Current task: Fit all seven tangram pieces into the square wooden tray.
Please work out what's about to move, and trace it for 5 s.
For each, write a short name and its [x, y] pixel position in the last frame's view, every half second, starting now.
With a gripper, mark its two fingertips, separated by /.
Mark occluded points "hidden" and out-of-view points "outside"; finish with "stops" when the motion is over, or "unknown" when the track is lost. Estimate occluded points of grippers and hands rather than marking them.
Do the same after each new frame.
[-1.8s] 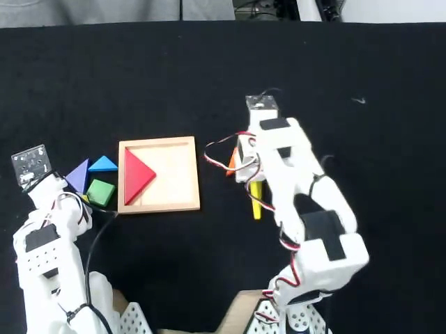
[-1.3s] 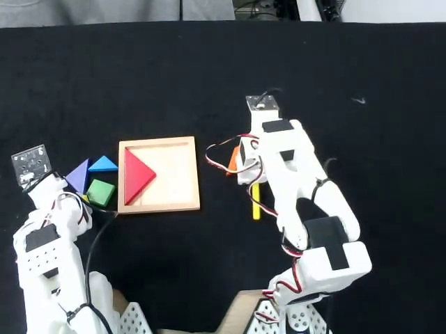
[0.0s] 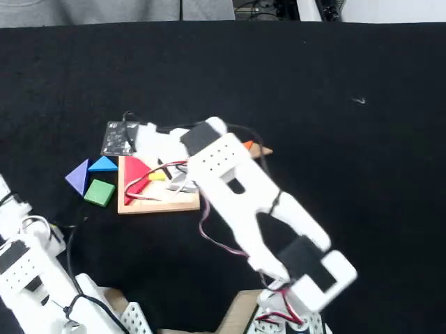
yellow large triangle: [178, 170] [166, 187] [158, 191] [152, 191] [149, 188] stops
red large triangle: [136, 175] [136, 175] [135, 174] [133, 170] [132, 166] stops
right gripper: [174, 179]/[175, 164] [164, 195]/[163, 179] [157, 199]/[157, 182] [150, 198]/[153, 181] [147, 196]/[151, 179] [147, 196]/[151, 178] [151, 191]/[155, 176] [154, 186]/[160, 173] [157, 182]/[164, 171] [168, 166]/[176, 159] [176, 158]/[185, 152]

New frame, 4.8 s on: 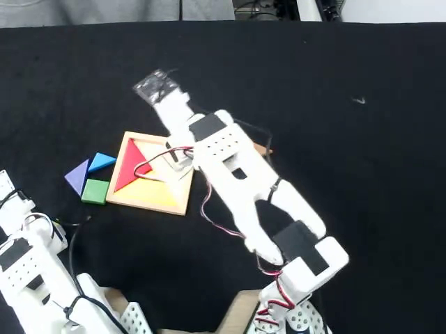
yellow large triangle: [148, 189] [148, 190] [148, 190] [151, 191] [166, 194] stops
square wooden tray: [151, 173] [150, 173] [150, 173] [153, 173] [167, 177] stops
red large triangle: [131, 167] [131, 167] [131, 168] [133, 169] [144, 176] stops
right gripper: [175, 157]/[184, 151] [178, 159]/[187, 153] [181, 161]/[190, 156] [185, 162]/[194, 158] [196, 161]/[205, 157] [198, 143]/[208, 140] [243, 144]/[252, 142] [255, 150]/[265, 148] [256, 143]/[267, 142] [243, 143]/[256, 139] [244, 147]/[258, 142]

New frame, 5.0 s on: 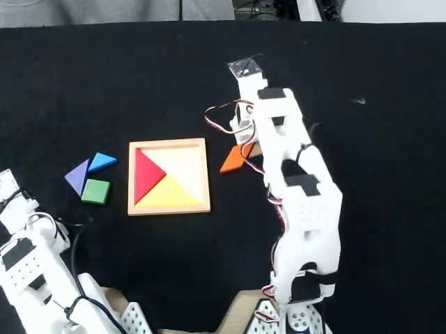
orange parallelogram: [236, 158] [236, 173] [236, 183] [233, 185] [229, 188] [226, 193] [227, 190] [230, 187] [228, 188] stops
right gripper: [244, 147]/[258, 142] [240, 161]/[253, 154] [234, 180]/[244, 169] [229, 190]/[237, 177] [224, 196]/[230, 180] [220, 186]/[233, 176] [228, 189]/[241, 178] [233, 177]/[247, 168] [221, 175]/[237, 167] [211, 185]/[231, 176] [210, 187]/[230, 178]

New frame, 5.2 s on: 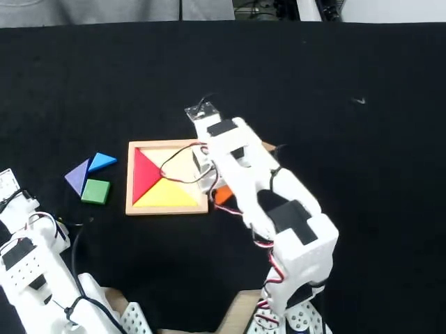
orange parallelogram: [226, 190] [240, 178] [239, 137] [245, 174] [242, 188] [241, 189] [237, 185] [231, 181] [230, 182] [229, 182] [224, 179]
right gripper: [210, 187]/[231, 178] [232, 173]/[247, 166] [233, 145]/[249, 136] [247, 146]/[263, 137] [259, 157]/[276, 149] [252, 175]/[269, 167] [245, 182]/[261, 174] [237, 178]/[252, 170] [222, 177]/[240, 169] [215, 180]/[236, 177] [216, 177]/[233, 174]

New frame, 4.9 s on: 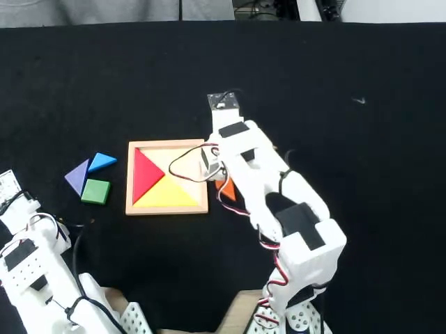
orange parallelogram: [224, 181] [223, 168] [215, 170] [206, 175] [196, 181] [193, 183] [191, 184] [192, 186] stops
right gripper: [216, 179]/[233, 176] [214, 165]/[231, 163] [206, 167]/[223, 165] [196, 173]/[214, 171] [187, 179]/[205, 176] [180, 172]/[198, 168] [175, 161]/[193, 155] [177, 164]/[194, 158] [177, 165]/[195, 159] [178, 155]/[194, 149] [209, 141]/[225, 136]

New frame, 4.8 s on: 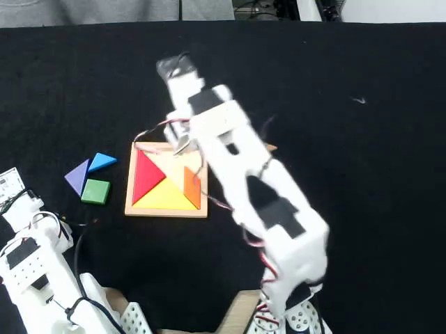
left gripper: [55, 224]/[63, 219] [43, 219]/[51, 214] [46, 192]/[61, 187] [62, 167]/[88, 161] [68, 168]/[95, 160] [70, 172]/[92, 165] [69, 175]/[88, 167] [69, 175]/[89, 168] [70, 175]/[90, 168] [71, 175]/[88, 168] [72, 174]/[86, 168]
right gripper: [178, 142]/[194, 136] [254, 138]/[271, 136] [252, 168]/[269, 165] [252, 175]/[269, 172] stops

